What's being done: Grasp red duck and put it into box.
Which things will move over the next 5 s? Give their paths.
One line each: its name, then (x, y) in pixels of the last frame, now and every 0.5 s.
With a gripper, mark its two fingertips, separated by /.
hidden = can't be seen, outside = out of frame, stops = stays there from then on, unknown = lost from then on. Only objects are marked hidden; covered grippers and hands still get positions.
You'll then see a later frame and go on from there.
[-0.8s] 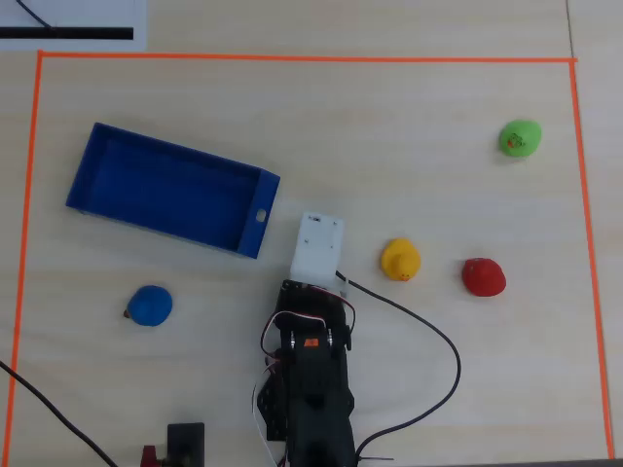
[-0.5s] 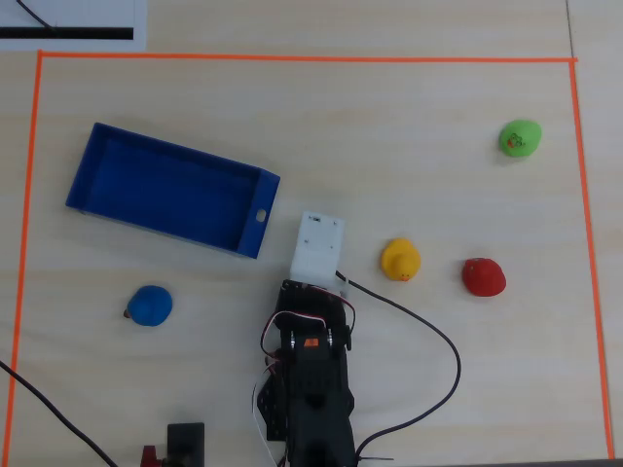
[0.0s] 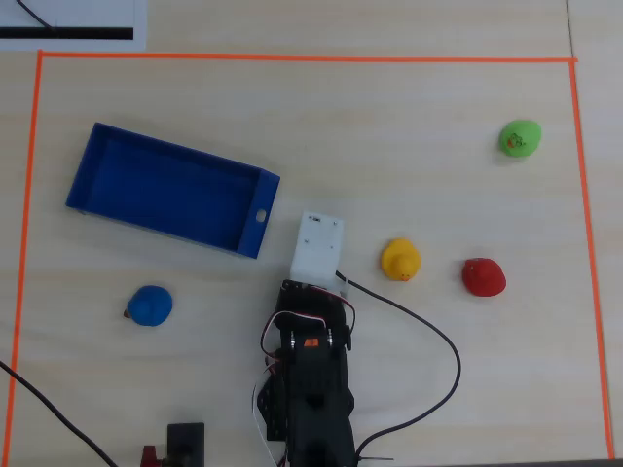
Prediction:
gripper: (305, 287)/(305, 287) (305, 287)/(305, 287) (305, 287)/(305, 287) (304, 287)/(301, 286) (318, 282)/(317, 282) (440, 230)/(428, 212) (529, 260)/(505, 200) (555, 298)/(536, 237) (522, 313)/(500, 257) (509, 294)/(487, 239) (503, 294)/(482, 240)

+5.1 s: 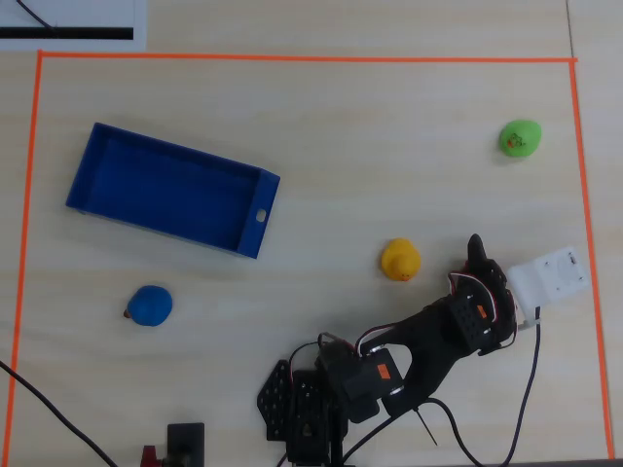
red duck: (484, 277) (485, 279) (486, 281) (415, 234) (343, 186) hidden hidden (176, 191) (175, 176) stops
gripper: (502, 294)/(481, 241) (496, 295)/(477, 254) (495, 296)/(491, 288) (468, 232)/(465, 224) (261, 201)/(255, 194) (196, 198)/(188, 193) (191, 200)/(168, 184) (236, 190)/(202, 164) (285, 197)/(285, 197) (302, 204)/(302, 204) (301, 242)/(301, 242)

